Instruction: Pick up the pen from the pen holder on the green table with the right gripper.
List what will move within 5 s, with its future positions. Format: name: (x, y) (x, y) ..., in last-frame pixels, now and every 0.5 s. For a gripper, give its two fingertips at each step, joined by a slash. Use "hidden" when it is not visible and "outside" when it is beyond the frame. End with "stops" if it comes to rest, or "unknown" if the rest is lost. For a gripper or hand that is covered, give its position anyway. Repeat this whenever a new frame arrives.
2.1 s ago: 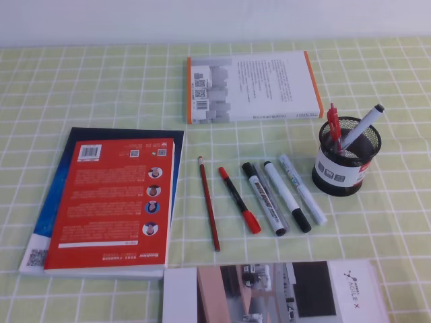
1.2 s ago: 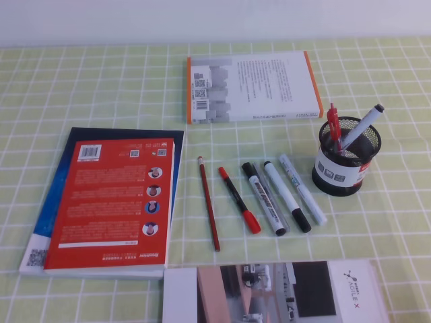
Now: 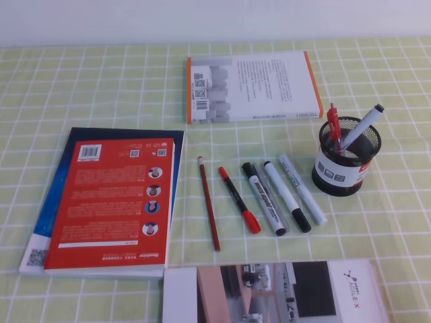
black robot gripper: outside outside outside outside (422, 177)/(430, 183) (409, 125)/(430, 134) (387, 108)/(422, 116) (372, 103)/(404, 112) (365, 103)/(395, 112) (362, 102)/(380, 106) (366, 103)/(376, 103)

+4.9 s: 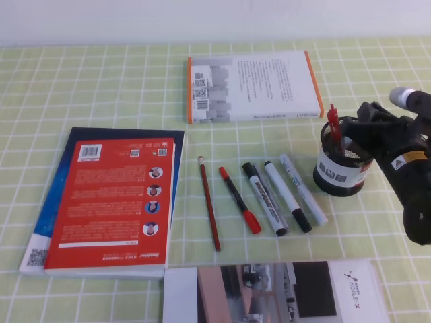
white marker with black cap: (353, 136) (353, 135) (361, 121) (360, 122) (338, 138) (288, 188) (233, 202) (226, 209) stops
black mesh pen holder: (346, 157) (348, 157) (346, 157) (336, 156) stops
red retractable pen: (337, 141) (338, 141) (344, 152) (334, 153) (336, 137) (328, 148) stops
black robot gripper: (366, 103)/(376, 104) (365, 102)/(376, 102) (374, 85)/(384, 86) (366, 81)/(376, 83) (332, 95)/(344, 95) (269, 142)/(282, 141) (214, 164)/(226, 161) (209, 175)/(221, 172) (208, 172)/(223, 170) (243, 175)/(261, 174) (332, 233)/(351, 250)

